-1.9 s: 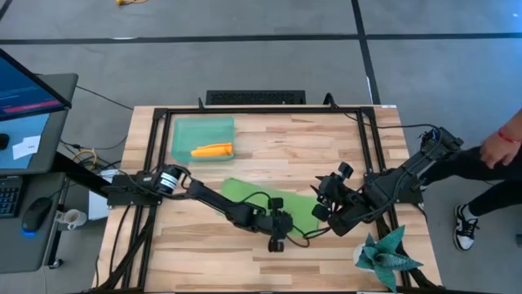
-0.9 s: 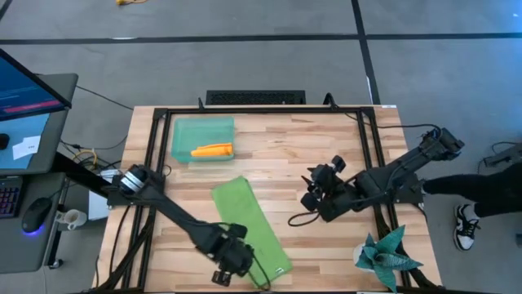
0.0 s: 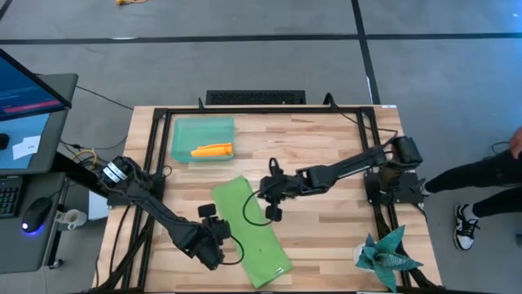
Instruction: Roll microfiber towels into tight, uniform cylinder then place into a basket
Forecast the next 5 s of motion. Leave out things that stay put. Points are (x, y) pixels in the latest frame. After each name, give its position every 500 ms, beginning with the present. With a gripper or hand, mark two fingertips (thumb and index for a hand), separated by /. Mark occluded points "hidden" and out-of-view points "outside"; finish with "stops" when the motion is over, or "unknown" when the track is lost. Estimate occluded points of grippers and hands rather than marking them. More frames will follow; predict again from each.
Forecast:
green microfiber towel: (251, 231) (251, 231) (260, 217) (274, 198) stops
hand of person in white shirt on the left: (511, 147)/(515, 158) (489, 145)/(493, 157) (465, 136)/(468, 147) (461, 137)/(462, 147) (512, 160)/(516, 171) outside outside outside outside outside outside
robot's left gripper: (222, 224)/(223, 231) (223, 223)/(224, 230) (223, 222)/(225, 229) (224, 221)/(225, 228) (227, 216)/(228, 223) (229, 209)/(231, 220) (249, 221)/(248, 233) (255, 227)/(253, 239) (264, 223)/(263, 235) (261, 231)/(260, 243) (264, 237)/(263, 250)
robot's right gripper: (258, 198)/(258, 196) (248, 205)/(248, 204) (258, 197)/(258, 196) (283, 176)/(284, 175) (287, 178)/(287, 178) (304, 189)/(304, 187) (298, 221)/(298, 220) (287, 240)/(287, 236) (285, 247)/(283, 241) (287, 246)/(285, 240) (291, 246)/(289, 240)

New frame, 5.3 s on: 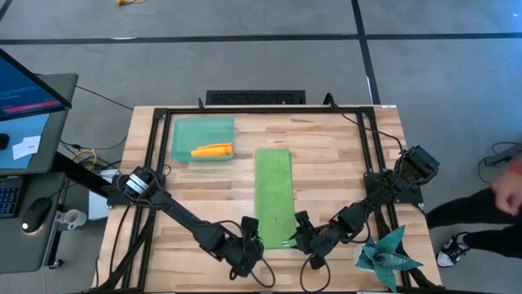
green microfiber towel: (275, 198) (275, 198) (275, 199) (274, 200) (276, 214) (277, 220) (279, 214) (280, 209) stops
hand of person in white shirt on the left: (493, 191)/(499, 208) (485, 206)/(496, 225) outside outside outside outside outside outside outside outside outside
robot's left gripper: (262, 240)/(260, 252) (261, 239)/(258, 251) (264, 242)/(261, 254) (263, 244)/(262, 247) (262, 258)/(262, 258) (259, 250)/(259, 250) (260, 202)/(260, 203) (260, 197)/(260, 197) (259, 194)/(259, 200) (249, 209)/(248, 218) (263, 220)/(262, 228)
robot's right gripper: (291, 248)/(289, 240) (292, 251)/(288, 238) (291, 250)/(287, 239) (291, 245)/(290, 242) (295, 255)/(295, 255) (292, 251)/(292, 250) (292, 210)/(292, 209) (291, 203)/(291, 203) (291, 197)/(291, 196) (289, 193)/(291, 187) (308, 195)/(310, 184)

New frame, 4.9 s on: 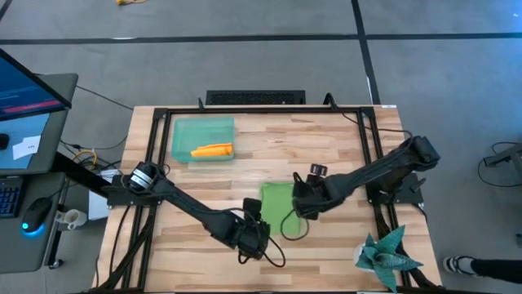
green microfiber towel: (281, 209) (281, 209) (281, 209) (281, 209) (278, 213) (280, 232) (282, 242) stops
hand of person in white shirt on the left: outside outside outside outside outside outside outside outside (511, 175)/(516, 185) (501, 132)/(502, 144) (479, 85)/(477, 96)
robot's left gripper: (261, 220)/(260, 228) (267, 222)/(266, 230) (268, 224)/(267, 232) (266, 223)/(264, 231) (264, 229)/(263, 236) (265, 254)/(265, 255) (261, 263)/(261, 263) (260, 255)/(260, 257) (260, 239)/(261, 249) (262, 255)/(260, 267) (268, 255)/(265, 266)
robot's right gripper: (303, 193)/(306, 183) (316, 209)/(318, 199) (302, 237)/(302, 227) (293, 235)/(292, 226) (293, 234)/(293, 229) (300, 257)/(300, 256) (295, 253)/(295, 252) (296, 250)/(296, 250) stops

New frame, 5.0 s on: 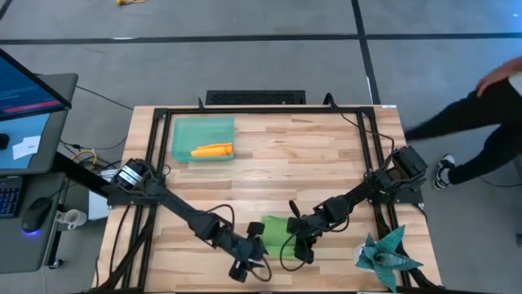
green microfiber towel: (281, 238) (281, 238) (281, 238) (281, 238) (281, 238) (281, 233) (280, 222) (280, 219) (279, 219) stops
hand of person in white shirt on the left: (479, 85)/(477, 96) (430, 27)/(427, 38) (386, 44)/(391, 55) (360, 45)/(369, 56) (293, 27)/(300, 35) (213, 10)/(222, 20) outside outside outside outside outside
robot's left gripper: (268, 255)/(265, 266) (269, 250)/(266, 261) (271, 259)/(267, 269) (271, 241)/(270, 251) (268, 242)/(269, 252) (267, 242)/(270, 250) (268, 229)/(273, 236) (269, 228)/(273, 236) (268, 229)/(273, 237) (269, 230)/(271, 240) (266, 239)/(263, 250)
robot's right gripper: (296, 248)/(296, 248) (296, 248)/(296, 248) (296, 248)/(296, 247) (296, 249)/(296, 248) (296, 251)/(297, 249) (305, 248)/(305, 242) (307, 251)/(304, 243) (297, 243)/(293, 232) (296, 235)/(293, 222) (295, 231)/(295, 220) (295, 226)/(295, 224)

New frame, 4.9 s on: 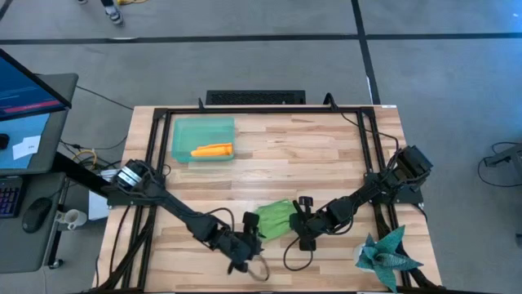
green microfiber towel: (276, 220) (275, 220) (275, 219) (279, 232) (284, 246) (293, 255) (287, 246) (287, 244) (287, 243) (291, 241) (294, 238)
robot's left gripper: (267, 238)/(265, 249) (268, 234)/(265, 246) (267, 228)/(265, 243) (264, 219)/(265, 233) (263, 249)/(263, 250) (254, 250)/(255, 251) (264, 259)/(264, 259) (278, 255)/(278, 255) (276, 240)/(276, 240) stops
robot's right gripper: (295, 225)/(295, 224) (293, 225)/(294, 223) (292, 226)/(292, 224) (293, 228)/(293, 226) (301, 257)/(301, 255) (306, 257)/(306, 256) (299, 249)/(299, 248) (297, 247)/(297, 246) (297, 247)/(297, 246) (299, 252)/(301, 247) (309, 237)/(309, 228)

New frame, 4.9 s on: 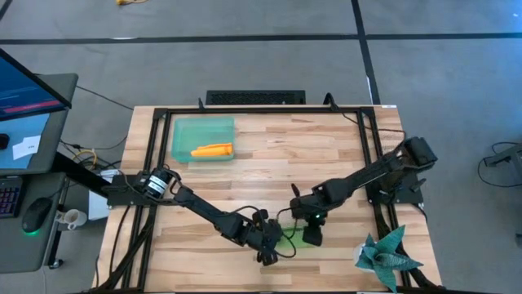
hand of person in jeans on the right: outside outside outside outside outside outside (11, 6)/(7, 11) (67, 16)/(62, 22) (166, 18)/(160, 25) (244, 23)/(238, 30) (281, 27)/(275, 33)
robot's left gripper: (277, 237)/(277, 237) (278, 233)/(278, 233) (278, 233)/(278, 233) (276, 234)/(276, 234) (271, 233)/(271, 233) (277, 226)/(278, 232) (279, 226)/(281, 236) (275, 226)/(277, 234) stops
robot's right gripper: (307, 241)/(308, 233) (300, 242)/(298, 232) (295, 235)/(295, 234) (295, 231)/(295, 230) (294, 232)/(294, 231) (293, 232)/(293, 232) (293, 232)/(293, 231) (295, 235)/(296, 231) (305, 237)/(305, 232) (305, 234)/(306, 229) (312, 220)/(312, 215)

